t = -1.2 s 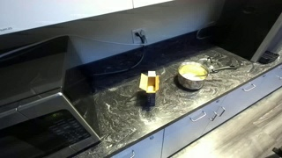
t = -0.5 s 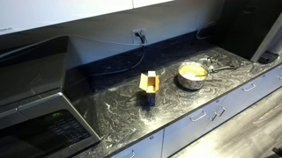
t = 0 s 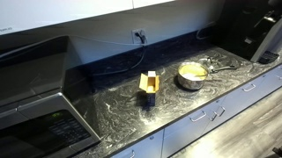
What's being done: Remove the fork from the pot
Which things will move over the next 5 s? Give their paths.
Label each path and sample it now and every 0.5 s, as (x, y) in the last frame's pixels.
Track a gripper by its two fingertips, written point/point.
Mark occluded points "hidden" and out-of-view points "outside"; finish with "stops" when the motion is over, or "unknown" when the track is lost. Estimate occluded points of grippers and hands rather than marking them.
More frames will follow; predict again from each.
silver fork: (196, 76) (196, 76) (196, 76) (196, 76) (196, 76) (196, 76) (196, 76) (195, 76) (194, 73) (196, 66) (202, 60)
gripper: (250, 37)/(241, 46) (220, 51)/(213, 60) (212, 58)/(205, 67) (212, 61)/(205, 69) (207, 65)/(201, 73) (203, 68)/(198, 76) (201, 74)/(198, 79) (204, 75)/(203, 78) (203, 74)/(202, 76) (204, 67)/(203, 68) (215, 59)/(214, 61)

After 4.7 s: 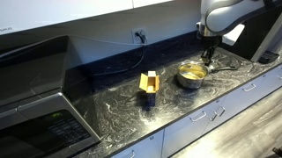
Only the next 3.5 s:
silver fork: (196, 64) (205, 59) (183, 71) (179, 82) (176, 93) (178, 96) stops
gripper: (208, 63)/(207, 65) (217, 58)/(216, 60) (197, 71)/(195, 73) (192, 87)/(191, 89) (189, 94)/(188, 96) (190, 99)/(189, 101) (192, 95)/(188, 103) (198, 80)/(194, 92)

